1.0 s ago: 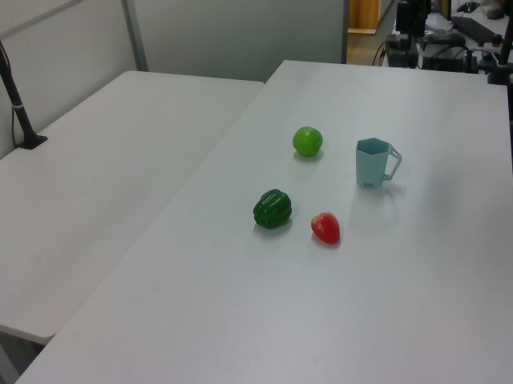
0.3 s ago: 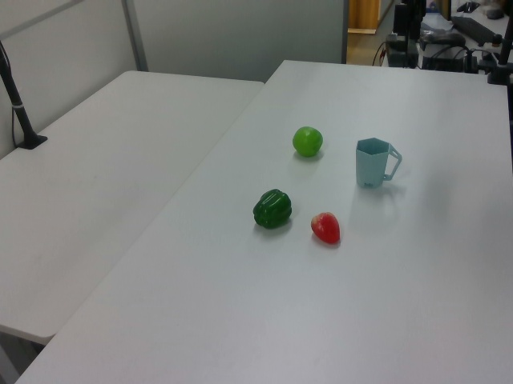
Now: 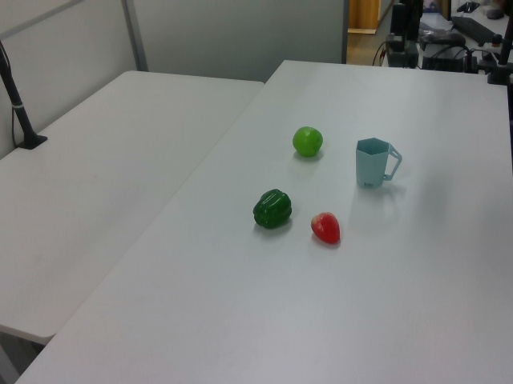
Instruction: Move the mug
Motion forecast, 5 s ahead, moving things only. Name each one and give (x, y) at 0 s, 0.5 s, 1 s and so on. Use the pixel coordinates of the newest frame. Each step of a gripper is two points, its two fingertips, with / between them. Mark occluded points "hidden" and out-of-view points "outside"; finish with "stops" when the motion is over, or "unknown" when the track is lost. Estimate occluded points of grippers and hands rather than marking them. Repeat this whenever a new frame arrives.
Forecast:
gripper: (410, 45)/(399, 56) (402, 69)/(399, 81) (405, 121)/(406, 137) (412, 146)/(415, 162) (406, 150)/(408, 165) (405, 158)/(406, 172) (399, 160)/(399, 172) (397, 164)/(398, 173) (397, 166)/(397, 172) (395, 163)/(395, 169) (386, 158)/(388, 164)

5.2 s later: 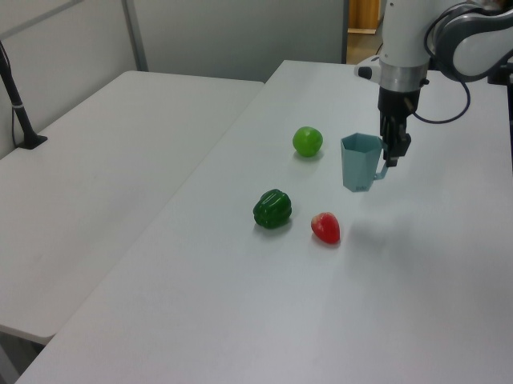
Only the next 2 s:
light blue hexagonal mug: (365, 162) (369, 221) (366, 240) stops
gripper: (388, 163)/(391, 170) (394, 221)/(398, 228) (392, 239)/(396, 247) (389, 227)/(396, 252) (381, 164)/(381, 190)

